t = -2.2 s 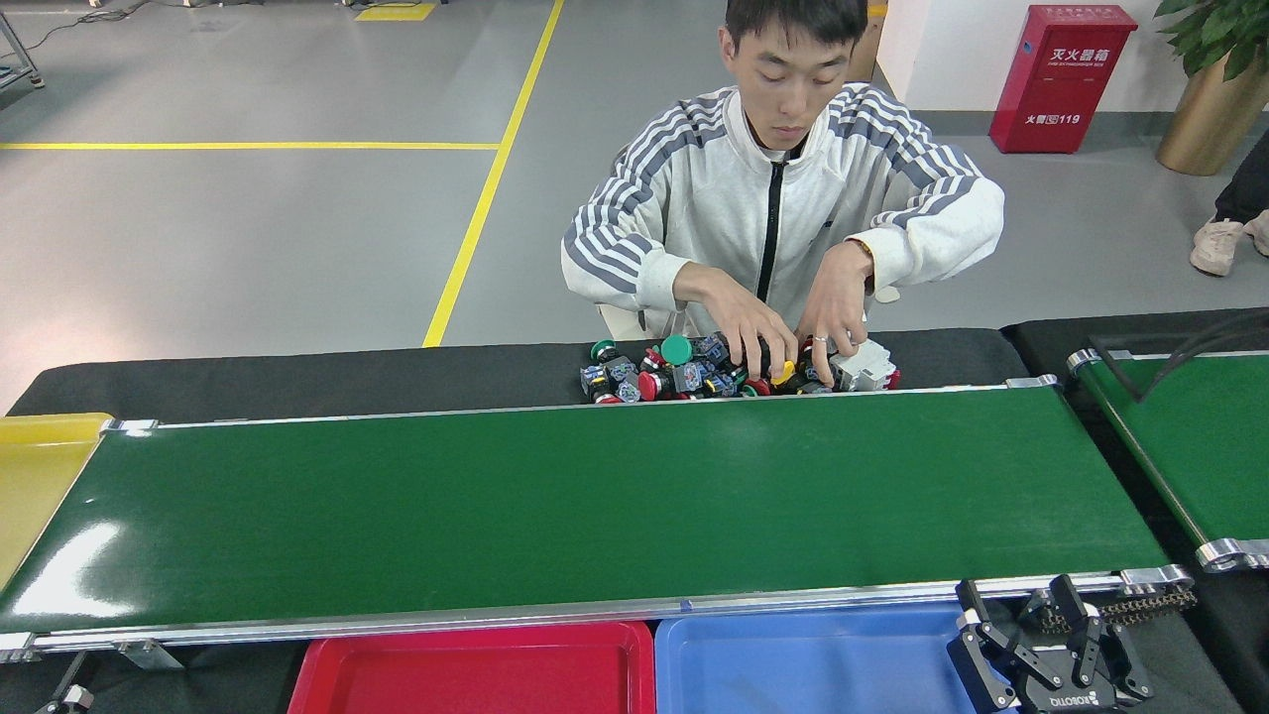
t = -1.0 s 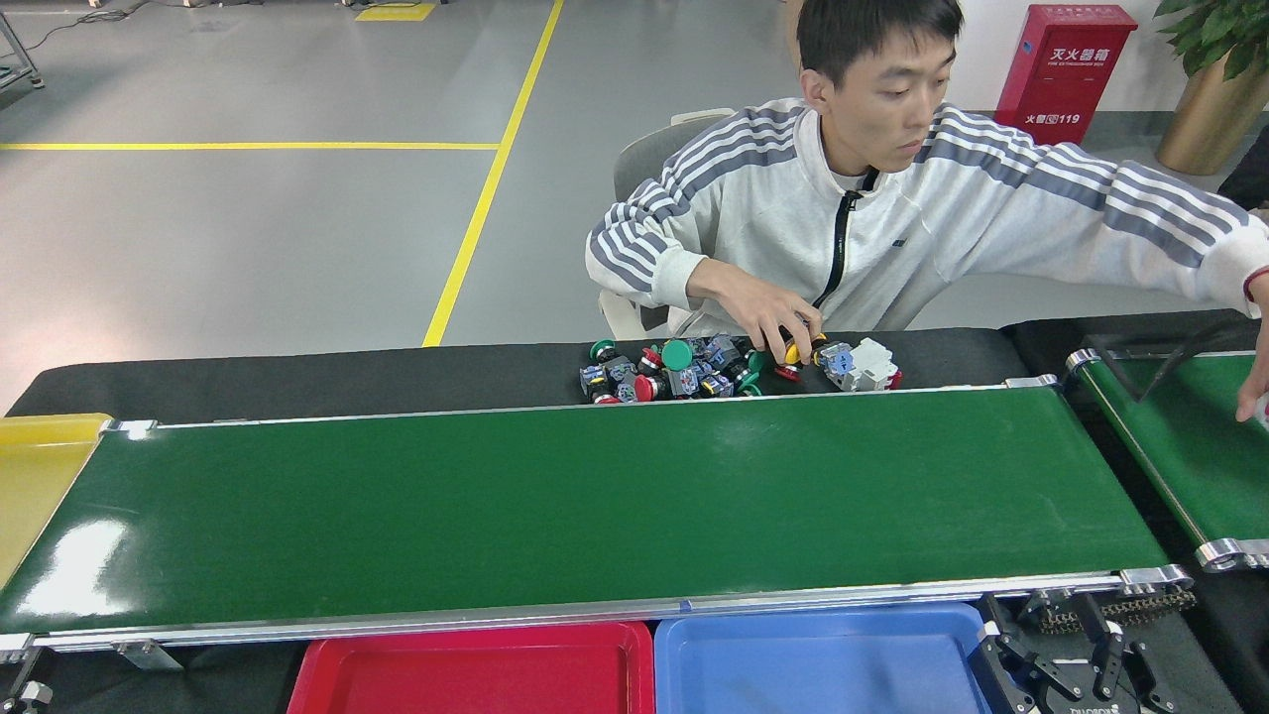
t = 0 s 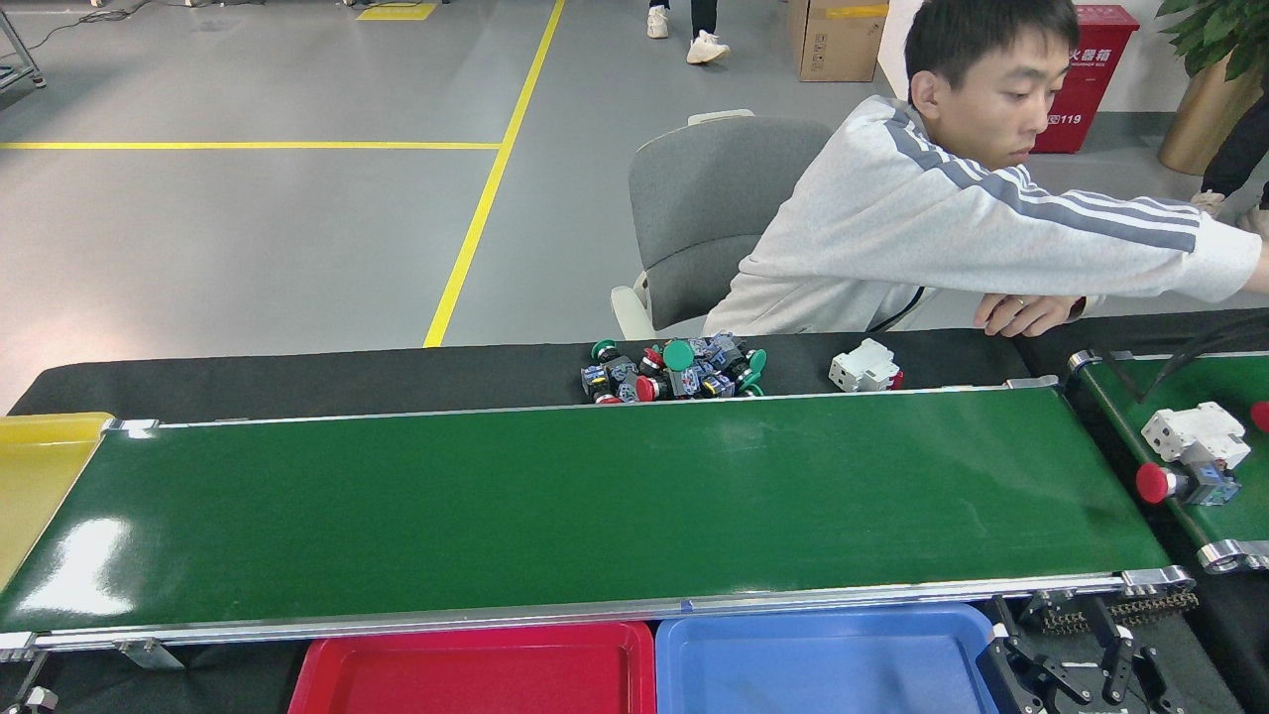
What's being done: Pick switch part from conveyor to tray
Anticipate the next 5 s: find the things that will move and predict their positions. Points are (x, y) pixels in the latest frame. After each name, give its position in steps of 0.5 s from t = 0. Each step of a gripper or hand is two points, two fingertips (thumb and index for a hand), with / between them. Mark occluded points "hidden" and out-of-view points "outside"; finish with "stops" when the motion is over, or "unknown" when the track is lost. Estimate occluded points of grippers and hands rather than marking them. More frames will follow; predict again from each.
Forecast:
red push-button switch: (1188, 482) (1124, 518) (1111, 535) (1078, 539) (1050, 534) (1003, 519) (815, 526) hidden hidden hidden hidden
white circuit breaker: (1196, 438) (1122, 457) (1092, 477) (1058, 480) (1015, 478) (955, 469) (859, 478) (806, 482) (756, 481) (721, 481) (687, 480)
red push-button switch: (1263, 415) (1235, 399) (1227, 419) (1210, 431) (1177, 447) (1113, 466) (1065, 464) (1016, 460) (966, 455) (936, 459) (901, 462)
yellow push-button switch: hidden (1263, 437) (1255, 468) (1216, 498) (1156, 521) (1103, 523) (1053, 520) (1002, 517) (947, 513) (911, 516) (878, 517)
yellow push-button switch: hidden hidden hidden hidden hidden (1252, 412) (1237, 430) (1212, 441) (1157, 456) (1082, 489) (1050, 494)
green push-button switch: (742, 371) (748, 371) (770, 373) (775, 381) (777, 387) hidden hidden hidden (1247, 487) (1204, 513) (1138, 547)
white circuit breaker with red lever: (865, 367) (871, 369) (892, 376) (888, 377) hidden hidden hidden hidden (1249, 447) (1217, 454) (1163, 467)
green push-button switch: (682, 367) (687, 369) (710, 370) (726, 365) (740, 360) (731, 370) (737, 360) (754, 348) (756, 343) (737, 352) (781, 339)
green push-button switch: hidden hidden hidden hidden hidden (779, 392) (772, 384) (763, 374) (745, 368) (768, 369) (828, 331)
green push-button switch: hidden hidden hidden hidden hidden (703, 341) (705, 345) (715, 355) (717, 367) (705, 369) (761, 347)
red push-button switch: (637, 389) (643, 389) (667, 389) (673, 391) (677, 390) (677, 389) (673, 388) (668, 386) (660, 385) (666, 385) (673, 387)
red push-button switch: (658, 367) (663, 367) (684, 367) (692, 367) (697, 368) (693, 369) (692, 372) (688, 375) (678, 375) (684, 375) (694, 375)
red push-button switch: (599, 387) (606, 387) (628, 385) (634, 385) (637, 385) (638, 385) (632, 385) (624, 385) (613, 385) (620, 385) (623, 385)
green push-button switch: (613, 361) (620, 361) (643, 359) (648, 358) (650, 357) (649, 357) (642, 357) (634, 357) (623, 357) (631, 357) (635, 357)
blue plastic tray: (833, 670) (839, 671) (857, 674) (863, 674) (865, 674) (864, 674) (859, 674) stops
human hand on the left: outside outside (959, 259)/(1004, 278) (717, 352)/(763, 374) (741, 356)/(788, 371) (721, 364)/(793, 374) (732, 359)/(782, 367) (754, 348)/(792, 345) (752, 342)/(786, 325) (730, 358)/(768, 349) (796, 320)/(830, 337)
human hand on the right: (986, 307)/(976, 329) (997, 329)/(981, 353) (957, 337)/(954, 366) (815, 361)/(838, 393) (783, 371)/(815, 399) outside outside (991, 325)/(1013, 351) (753, 369)/(779, 392) (839, 345)/(870, 361) (1132, 289)/(1147, 307)
robot's left gripper: outside/(53, 657) outside/(64, 658) outside/(97, 612) (22, 629)/(121, 636) (29, 632)/(127, 639) (17, 634)/(117, 637) (10, 625)/(112, 627) (23, 643)/(122, 648) (28, 635)/(126, 638) stops
robot's right gripper: (1091, 605)/(999, 603) (1113, 616)/(1020, 609) (1114, 606)/(1023, 592) (1118, 559)/(1028, 545) (1062, 540)/(1019, 535) (1022, 515)/(1021, 515) (630, 588)/(565, 664) (782, 589)/(705, 629) (977, 580)/(887, 574) (832, 474)/(762, 506) (686, 482)/(674, 490)

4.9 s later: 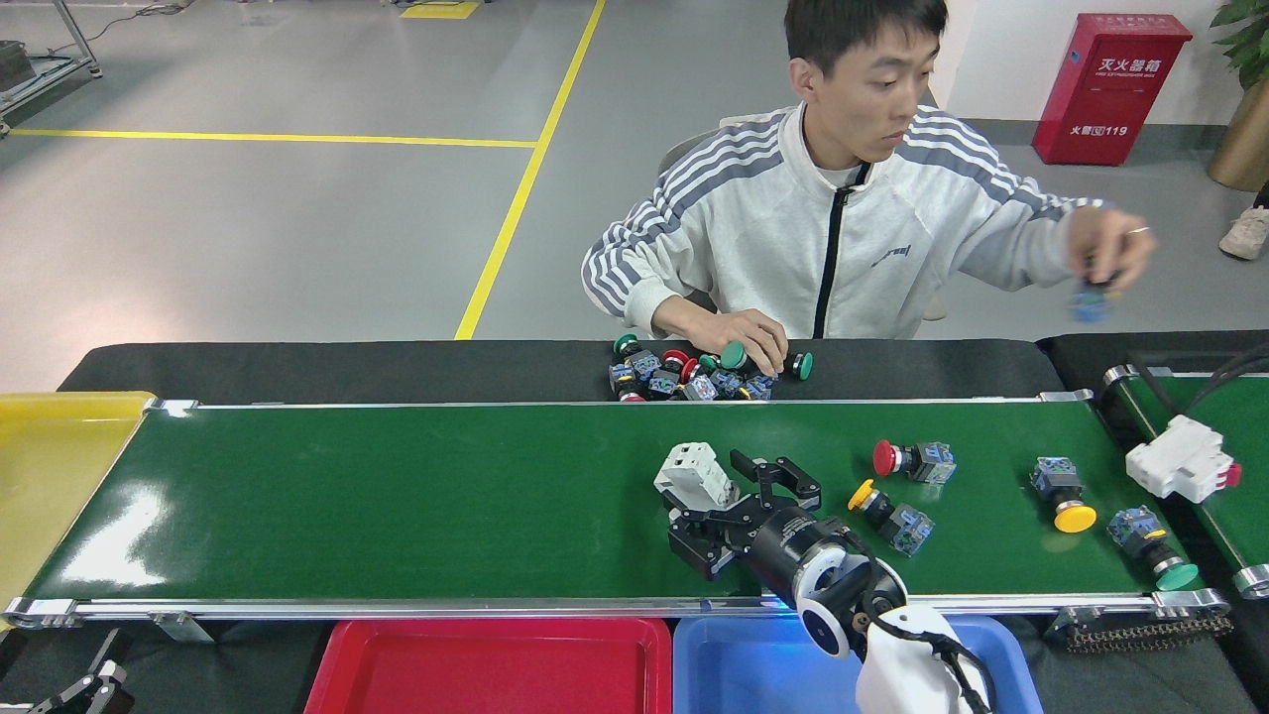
white circuit breaker: (696, 480) (671, 483) (856, 602) hidden hidden hidden hidden hidden (951, 710) (948, 708) hidden
red push-button switch: (914, 462) (869, 460) (824, 460) (781, 460) (752, 463) (719, 462) (675, 462) (632, 463) (585, 465) (527, 468) (526, 462)
yellow push-button switch: (892, 518) (843, 516) (796, 516) (751, 518) (717, 519) (681, 518) (633, 520) (588, 520) (543, 522) (493, 525) (543, 625)
yellow push-button switch: (1063, 494) (1018, 494) (971, 490) (928, 492) (897, 495) (862, 496) (815, 495) (769, 494) (718, 496) (658, 496) (654, 498)
green push-button switch: (1152, 547) (1103, 547) (1054, 542) (1009, 545) (975, 550) (922, 528) (870, 521) (798, 558) (664, 674) hidden hidden
white circuit breaker with red lever: (1182, 460) (1119, 484) (1072, 482) (1031, 484) (1002, 489) (967, 490) (922, 488) (877, 486) (829, 484) (771, 482) (771, 490)
green push-button switch: (1092, 292) (1260, 427) (1216, 434) (1165, 440) (1061, 445) (1013, 446) (968, 446) (925, 444) (879, 442) (821, 439) (825, 450)
green push-button switch: (732, 367) (898, 274) hidden (1243, 444) (1204, 449) (1121, 506) (1029, 521) (980, 519) (931, 517) (869, 512) (869, 525)
green push-button switch: (781, 369) (938, 242) hidden hidden (1259, 452) (1152, 459) (1097, 472) (1052, 469) (1003, 465) (942, 458) (949, 477)
green push-button switch: (714, 373) (870, 286) hidden (1261, 488) (1225, 508) (1227, 475) (1151, 525) (1107, 523) (1056, 518) (993, 512) (999, 535)
red push-button switch: (670, 387) (678, 389) (670, 389) (670, 389) (690, 389) (715, 384) (813, 357) hidden (1192, 461) (1077, 474) (1090, 501)
red push-button switch: (688, 375) (708, 375) (700, 375) (700, 375) (716, 377) (736, 364) (797, 325) hidden hidden (1234, 447) (1245, 481)
red push-button switch: hidden (684, 371) (676, 371) (676, 371) (679, 369) (690, 369) (699, 371) (694, 371) (700, 366) (750, 347) (807, 353)
red push-button switch: hidden hidden hidden hidden hidden hidden (661, 381) (655, 381) (670, 373) (764, 339) (796, 349)
red push-button switch: (625, 385) (621, 385) (615, 385) (615, 385) (628, 381) (632, 381) (631, 381) (625, 381) (638, 378) (721, 365) (768, 363)
human hand on the left: (746, 357)/(785, 365) (916, 232)/(936, 272) outside (996, 136)/(1042, 126) (715, 317)/(715, 340) (666, 353)/(649, 381) (665, 353)/(649, 380) (659, 353)/(643, 379) (666, 352)/(651, 380) (724, 349)/(713, 379) (773, 353)/(760, 383)
human hand on the right: (1077, 264)/(1097, 284) (1253, 347)/(1259, 363) (963, 332)/(961, 347) (939, 343)/(945, 363) (730, 369)/(752, 392) (710, 363)/(737, 387) (865, 349)/(882, 368) (1253, 432)/(1267, 426) outside (740, 322)/(764, 359) (787, 352)/(805, 382)
robot's left gripper: (24, 634)/(122, 636) (25, 631)/(123, 633) (23, 634)/(121, 636) (23, 630)/(122, 632) (162, 596)/(246, 620) (487, 555)/(561, 600) (543, 520)/(618, 553) (545, 524)/(620, 556) (513, 521)/(587, 546) (507, 519)/(517, 521) (518, 605)/(569, 655)
robot's right gripper: (718, 464)/(681, 485) (673, 489)/(672, 490) (893, 596)/(857, 639) (981, 628)/(910, 649) (1058, 596)/(970, 586) (958, 550)/(881, 546) (901, 520)/(878, 520) (812, 548)/(809, 548) (671, 661)/outside (814, 610)/(747, 648) (1044, 607)/(957, 593)

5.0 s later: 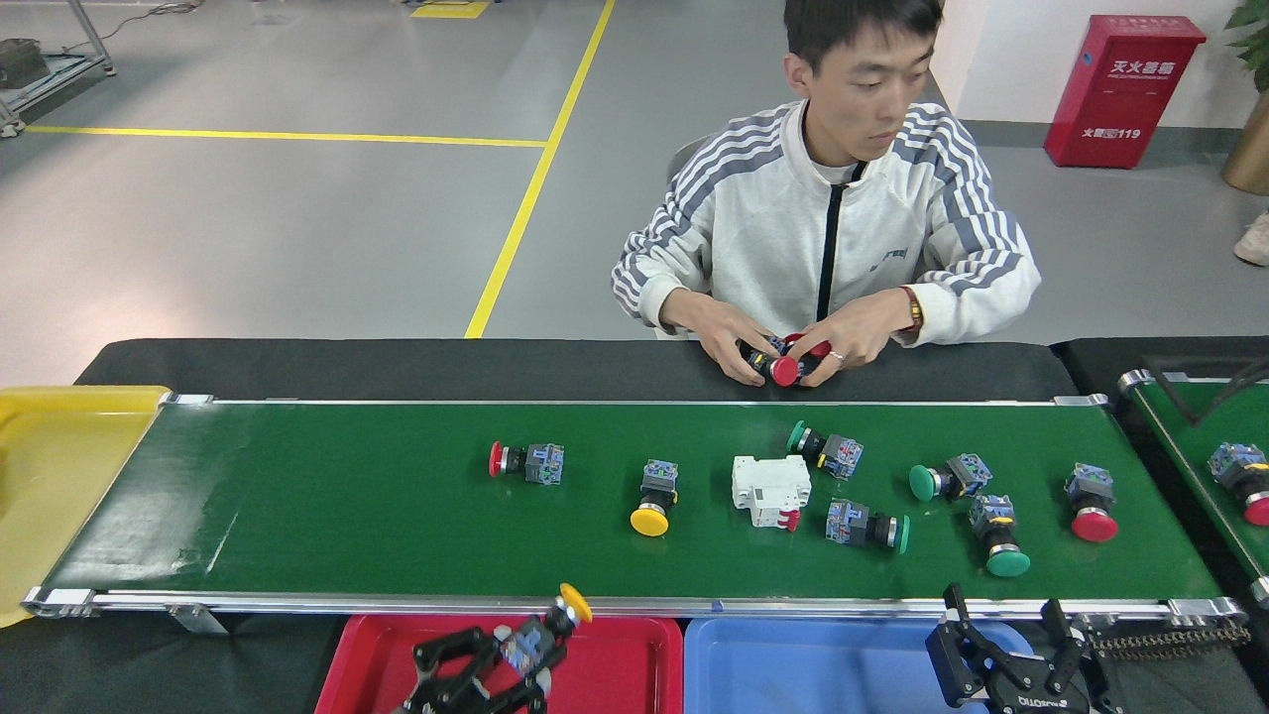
red push-button switch: (525, 462) (516, 456) (478, 454) (430, 454) (362, 464) (311, 472) (325, 472) (435, 557) (484, 709) (482, 710) hidden
yellow push-button switch: (545, 629) hidden (512, 710) (504, 710) (488, 712) hidden hidden hidden hidden hidden hidden
yellow push-button switch: (654, 498) (639, 496) (599, 493) (549, 493) (480, 497) (417, 507) (388, 507) (400, 487) (379, 471) (327, 476) (262, 486)
white circuit breaker with red lever: (771, 490) (758, 494) (715, 491) (664, 488) (595, 489) (535, 494) (508, 492) (518, 479) (492, 473) (439, 475) (376, 482)
green push-button switch: (825, 450) (816, 456) (775, 453) (726, 450) (659, 447) (598, 449) (572, 449) (584, 442) (560, 438) (509, 438) (449, 442)
green push-button switch: (869, 526) (851, 535) (805, 529) (725, 531) (562, 613) (451, 675) (460, 668) (505, 652) (521, 645) (511, 648) (490, 656)
green push-button switch: (950, 478) (941, 490) (899, 487) (846, 482) (776, 474) (715, 472) (688, 474) (695, 475) (668, 473) (616, 472) (554, 473)
green push-button switch: (999, 535) (984, 545) (940, 546) (884, 540) (812, 530) (748, 526) (717, 529) (719, 534) (687, 532) (632, 529) (570, 529)
red push-button switch: (1091, 502) (1085, 522) (1041, 518) (984, 511) (910, 497) (848, 490) (819, 494) (827, 506) (795, 503) (740, 497) (677, 494)
red push-button switch: (1245, 482) (1166, 525) (1109, 520) (1052, 513) (977, 496) (911, 486) (883, 492) (894, 509) (868, 511) (790, 523) (637, 613)
red push-button switch: (809, 353) hidden hidden (1225, 444) (1040, 432) (975, 422) (953, 428) (975, 449) (952, 453) (898, 446) (833, 438)
red push-button switch: (797, 349) hidden hidden hidden (1188, 434) (1103, 440) (1076, 478) (1102, 512) (1077, 518) (1019, 509) (950, 496)
red push-button switch: (769, 363) (807, 369) (847, 364) (1040, 357) (1235, 415) (1171, 413) (1150, 444) (1173, 505) (1148, 523) (1088, 513) (1017, 496)
green push-button switch: hidden hidden hidden hidden (978, 309) (1014, 334) (1031, 382) (1064, 428) (1043, 434) (988, 426) (922, 415)
blue plastic tray: (866, 674) (884, 678) (883, 678) (875, 676) (857, 674) (836, 669) (845, 670) (884, 677) (894, 678) (885, 677) (869, 675)
human hand on the left: (775, 353)/(761, 383) (821, 351)/(815, 377) (859, 345)/(853, 375) (991, 317)/(993, 361) (955, 302)/(967, 329) (891, 331)/(892, 355) (898, 317)/(899, 342) (897, 317)/(906, 339) (808, 325)/(815, 342) (732, 287)/(736, 313) (643, 269)/(644, 297)
human hand on the right: (789, 353)/(807, 383) outside outside (1069, 283)/(1091, 307) (952, 280)/(984, 312) (1003, 320)/(1036, 341) (965, 324)/(986, 355) (885, 313)/(890, 335) (811, 330)/(813, 342) (743, 302)/(740, 319) (669, 280)/(671, 296)
robot's left gripper: (513, 613)/(571, 674) (489, 657)/outside (297, 548)/(382, 570) (336, 478)/(413, 490) (324, 470)/(399, 477) (276, 479)/(354, 478) (279, 457)/(304, 455) (438, 551)/(495, 614) (438, 590)/(501, 651) (259, 542)/(342, 557) (217, 480)/(294, 486)
robot's right gripper: (1045, 607)/(957, 593) (959, 551)/(876, 564) (846, 503)/(777, 527) (748, 519)/(745, 521) (573, 598)/(514, 682) (739, 531)/(659, 567) (926, 556)/(836, 551) (948, 560)/(858, 549) (902, 511)/(835, 505) (838, 506)/(833, 506) (634, 602)/(561, 667)

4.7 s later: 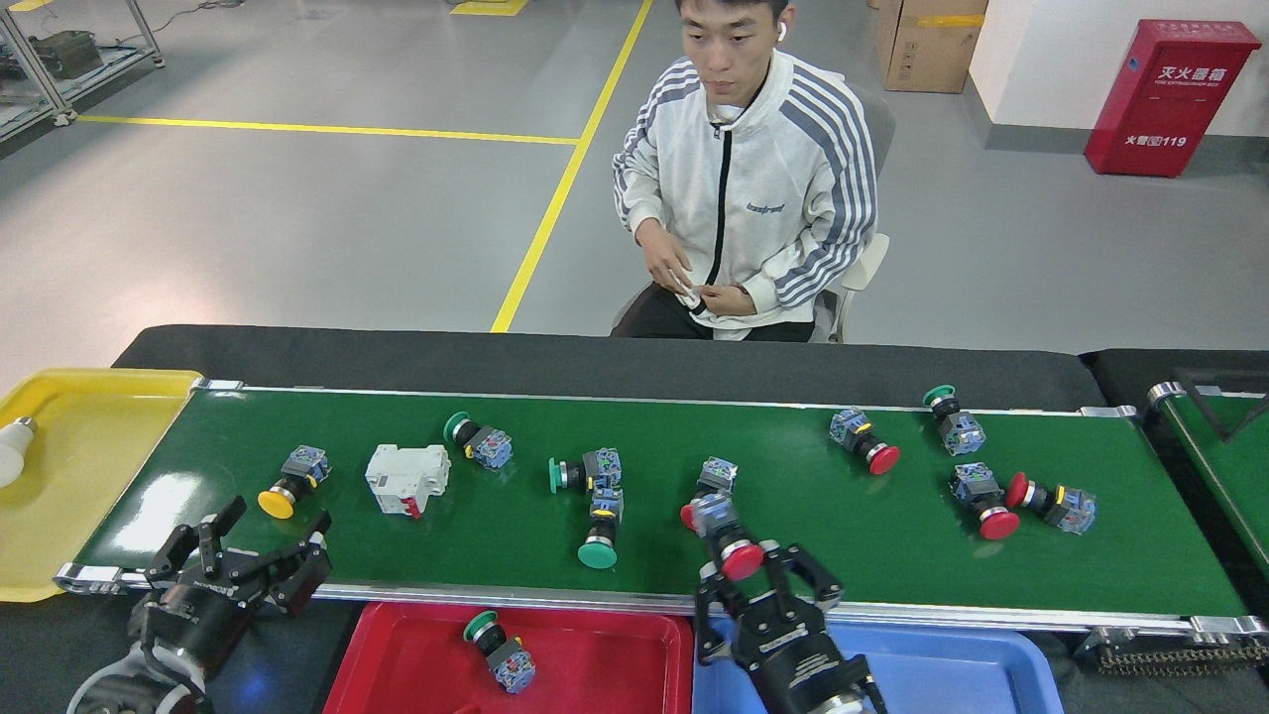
yellow push-button switch: (294, 482) (234, 491) (184, 516) (351, 585) (440, 652) (454, 679) (438, 686) (424, 693) stops
white circuit breaker with red lever: (406, 478) (349, 486) (274, 502) (305, 470) (291, 458) (243, 460) (177, 474) (107, 490) (28, 515) (12, 528) (10, 528)
green push-button switch: (478, 440) (422, 445) (347, 459) (379, 434) (364, 424) (317, 426) (254, 437) (189, 449) (145, 452) (106, 454) (62, 472)
green push-button switch: (500, 653) (481, 659) (457, 667) (501, 650) (521, 646) (516, 649) (493, 656) (469, 663) (468, 664) (468, 665) (486, 668)
green push-button switch: (585, 472) (527, 474) (455, 481) (477, 465) (458, 458) (409, 459) (347, 467) (284, 477) (239, 480) (200, 482) (162, 480)
green push-button switch: (601, 528) (543, 530) (471, 536) (487, 519) (463, 511) (412, 511) (348, 520) (284, 530) (255, 541) (399, 639) (417, 647)
red push-button switch: (708, 494) (650, 494) (580, 495) (596, 488) (574, 483) (524, 483) (462, 488) (399, 495) (355, 496) (313, 498) (273, 498)
red push-button switch: (728, 537) (563, 674) (558, 672) (599, 665) (614, 662) (607, 666) (594, 668) (583, 668) stops
red push-button switch: (865, 440) (805, 436) (735, 431) (758, 438) (738, 438) (690, 435) (630, 434) (570, 435) (528, 436) (489, 438) (452, 438)
red push-button switch: (983, 502) (920, 492) (846, 481) (866, 497) (847, 499) (712, 538) (594, 627) (531, 708) stops
red push-button switch: (1051, 504) (987, 489) (910, 475) (934, 497) (911, 493) (857, 485) (793, 479) (730, 474) (687, 476) (646, 478) (607, 478)
green push-button switch: (954, 418) (894, 412) (820, 403) (848, 416) (830, 419) (781, 416) (721, 413) (661, 411) (619, 411) (580, 413) (544, 413)
blue plastic tray: (874, 676) (864, 674) (835, 669) (878, 676) (892, 678) (887, 678) (871, 676) (857, 674) (893, 674) (904, 674) (904, 674)
human hand on the left: (688, 268)/(692, 296) (603, 270)/(601, 298) (494, 289)/(495, 318) (489, 279)/(485, 304) (462, 286)/(455, 312) (429, 297)/(420, 323) (395, 303)/(391, 330) (361, 308)/(364, 335) (347, 309)/(351, 335) stops
human hand on the right: (702, 290)/(704, 305) (639, 272)/(641, 288) (519, 284)/(522, 302) (503, 290)/(502, 308) (466, 297)/(464, 313) (429, 305)/(426, 319) (398, 307)/(394, 323) (368, 307)/(364, 325) (355, 305)/(351, 323) stops
robot's left gripper: (247, 506)/(326, 520) (193, 496)/(271, 494) (186, 503)/(190, 503) (362, 547)/(391, 572) (411, 588)/(464, 651) (217, 555)/(298, 569) (268, 532)/(338, 564) (253, 535)/(329, 549) (258, 528)/(261, 528) (368, 609)/(430, 664) (243, 599)/(325, 619)
robot's right gripper: (746, 529)/(733, 533) (618, 603)/(546, 671) (941, 561)/(851, 555) (964, 544)/(873, 532) (877, 490)/(840, 490) (761, 497)/(753, 499) (605, 597)/(527, 659) (820, 534)/(732, 547) (1042, 570)/(946, 557) (1083, 573)/(988, 563) (1099, 564)/(1006, 557)

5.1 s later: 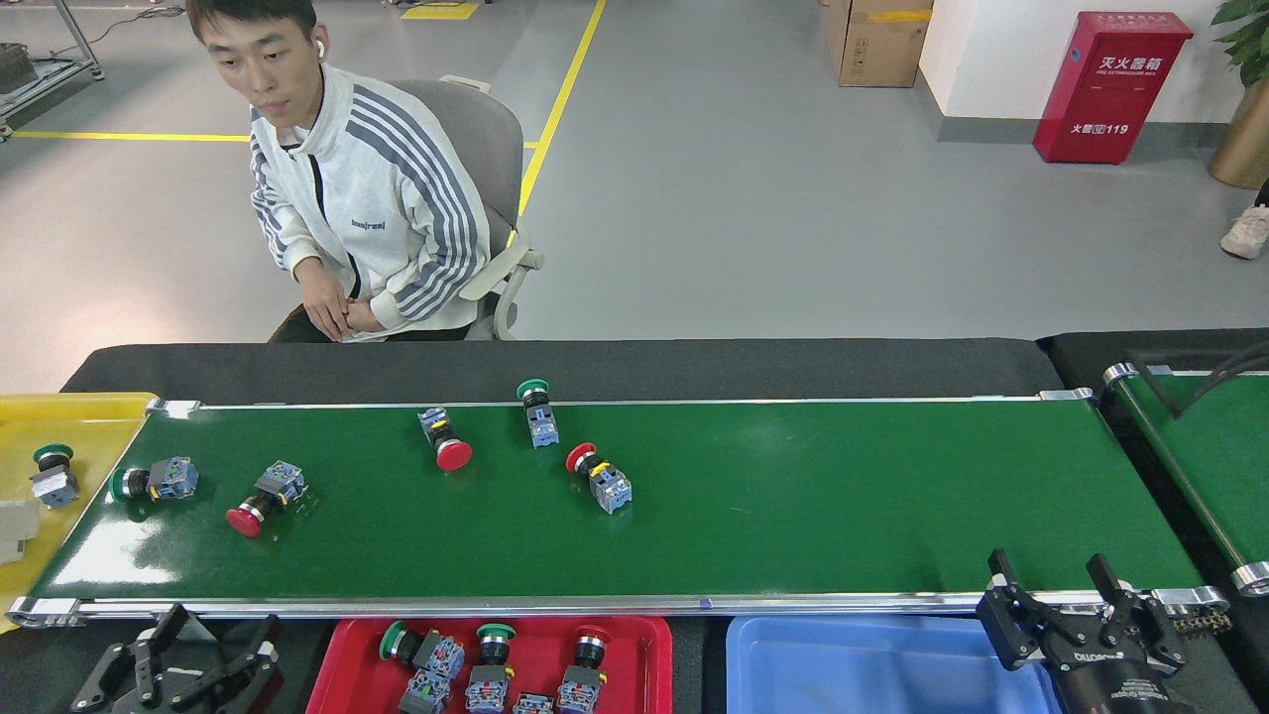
yellow push-button switch: (420, 700) (414, 702) (404, 704) (399, 705) (424, 700) (424, 700) (404, 704) stops
green push-button switch: (54, 476) (41, 482) (15, 491) (11, 495) (53, 466) (52, 468) (16, 486) hidden hidden hidden hidden
green push-button switch: (490, 668) (483, 670) (471, 673) (467, 675) (494, 664) (494, 664) (476, 670) (460, 676) (456, 676) (456, 676) (466, 674)
green push-button switch: (155, 480) (105, 487) (42, 509) (23, 526) (75, 492) (73, 494) (37, 516) (10, 532) hidden hidden hidden
green push-button switch: (420, 649) (414, 653) (400, 659) (396, 662) (426, 645) (424, 647) (406, 657) (388, 667) (385, 668) (385, 668) (396, 663)
red push-button switch: (266, 498) (216, 504) (160, 514) (178, 534) (364, 607) (503, 673) (525, 659) stops
red push-button switch: (583, 668) (577, 670) (564, 673) (560, 673) (587, 666) (587, 666) (569, 672) stops
red push-button switch: (444, 438) (399, 441) (342, 449) (296, 453) (298, 436) (262, 438) (191, 452) (121, 471) (75, 477) (34, 486) (14, 496)
red push-button switch: (531, 710) (525, 710) (513, 712) (510, 711) (535, 708) (535, 708) (521, 712) stops
red push-button switch: (599, 478) (550, 478) (495, 482) (449, 488) (441, 476) (405, 478) (336, 490) (268, 502) (223, 507) (207, 526) (312, 616)
green push-button switch: (537, 413) (492, 415) (437, 419) (393, 424) (393, 411) (359, 413) (293, 425) (225, 439) (182, 445) (147, 447) (124, 440)
blue plastic tray: (904, 674) (898, 672) (886, 668) (881, 668) (908, 674) (908, 674) (890, 670) (874, 666) stops
human hand on the left: (343, 309)/(347, 335) (333, 310)/(336, 337) (314, 320)/(316, 347) (305, 322)/(307, 350) (349, 305)/(353, 333) (349, 305)/(353, 333) (247, 296)/(225, 330) (38, 489)/(28, 518) (24, 500)/(11, 535) (25, 491)/(10, 522) (110, 407)/(68, 425)
human hand on the right: (351, 305)/(347, 323) (342, 308)/(339, 325) (324, 314)/(320, 332) (315, 318)/(311, 336) (357, 301)/(353, 319) (357, 301)/(353, 319) (313, 314)/(319, 332) (297, 349)/(307, 359) outside outside outside
robot's left gripper: (196, 611)/(282, 623) (128, 563)/(216, 570) (121, 528)/(199, 530) (168, 510)/(176, 510) (360, 593)/(389, 619) (372, 610)/(434, 662) (179, 622)/(266, 629) (172, 560)/(259, 560) (192, 522)/(274, 521) (187, 494)/(207, 490) (286, 521)/(289, 522)
robot's right gripper: (1097, 564)/(1004, 558) (1091, 560)/(999, 556) (1068, 548)/(979, 549) (1041, 545)/(954, 548) (1077, 542)/(987, 542) stops

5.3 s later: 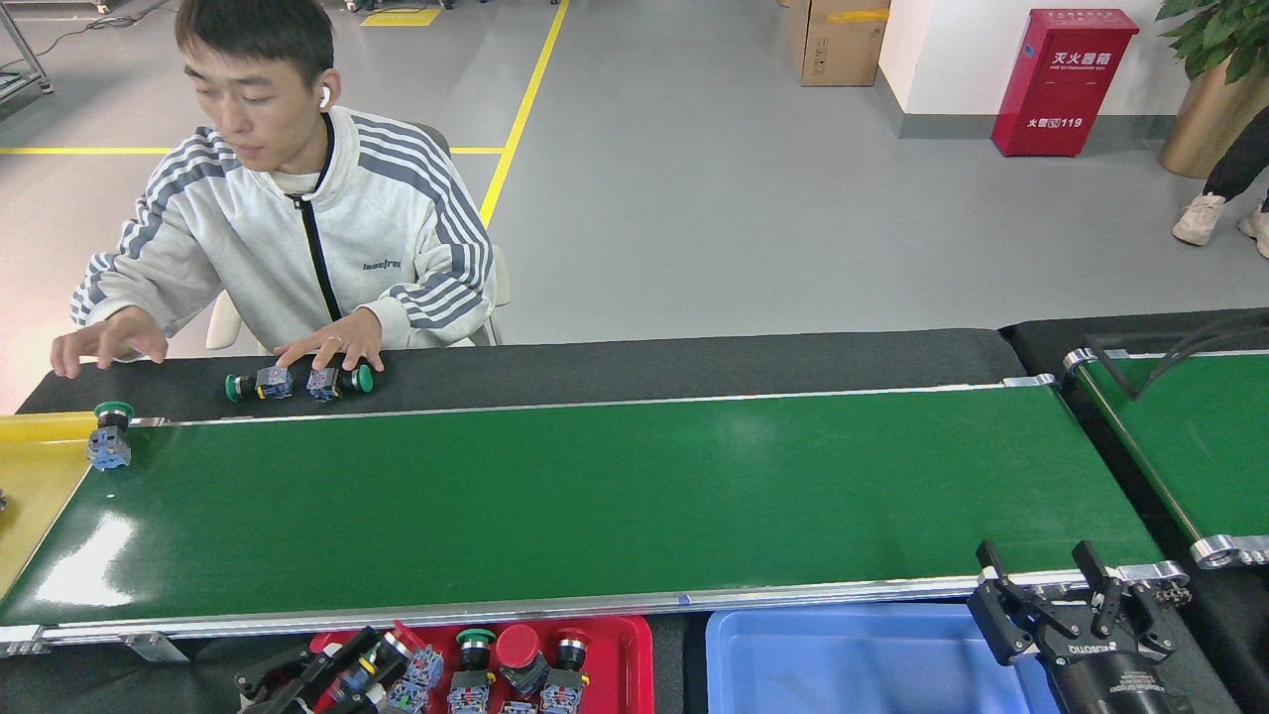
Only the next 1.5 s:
green push-button switch: (260, 385) (268, 394) (290, 401) (303, 403)
red push-button switch: (2, 502) hidden hidden (184, 369)
red push-button switch: (375, 670) (432, 704) stops
green push-button switch: (111, 436) (59, 468) (47, 467) (198, 355)
human hand on the left: (161, 357)/(103, 367) (73, 387)/(6, 416) (66, 468)/(28, 492) (200, 349)/(161, 387)
human hand on the right: (278, 363)/(317, 371) (292, 376)/(304, 400) (305, 373)/(314, 393) (301, 375)/(317, 371)
robot's left gripper: (341, 625)/(399, 682) (226, 627)/(309, 646) (102, 662)/(199, 654) (101, 650)/(199, 644)

